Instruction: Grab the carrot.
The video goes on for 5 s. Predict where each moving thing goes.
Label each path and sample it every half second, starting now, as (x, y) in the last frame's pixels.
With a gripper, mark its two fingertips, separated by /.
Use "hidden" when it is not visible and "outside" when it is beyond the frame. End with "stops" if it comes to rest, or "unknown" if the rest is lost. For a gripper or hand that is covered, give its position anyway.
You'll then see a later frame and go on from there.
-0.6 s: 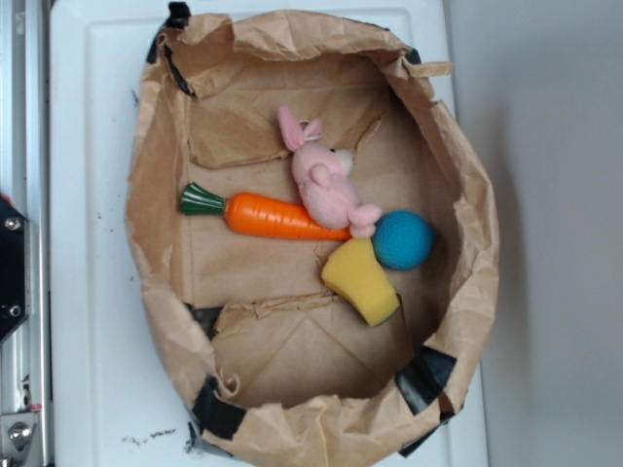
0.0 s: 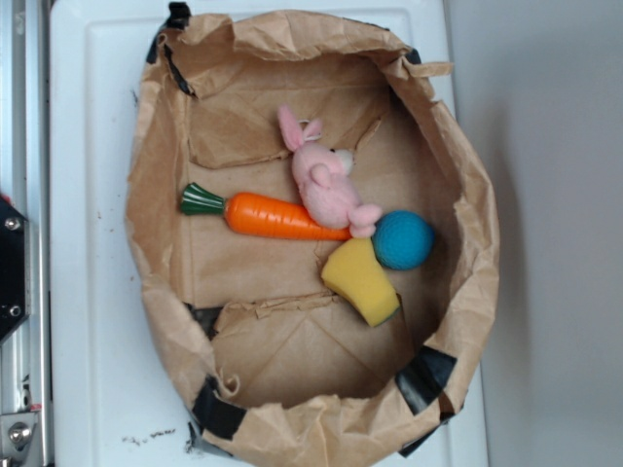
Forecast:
orange toy carrot: (267, 215) (267, 215) (267, 215) (267, 215) hidden hidden (267, 215) (269, 217) (283, 226) (291, 238) (282, 250)
pink plush bunny: (326, 182) (326, 182) (326, 182) (326, 182) (326, 182) (326, 182) hidden (327, 182) (333, 181) (335, 185) (328, 197)
yellow sponge: (361, 280) (361, 280) (361, 280) (361, 280) (361, 280) (361, 280) (361, 280) (362, 281) (363, 286) (364, 295) (361, 308)
robot's right gripper: outside outside outside (41, 219)/(72, 353) (207, 224)/(254, 343) (221, 226)/(271, 348) (253, 221)/(295, 326) (214, 199)/(240, 289) (226, 201)/(253, 280) (261, 219)/(285, 279) (238, 231)/(264, 301)

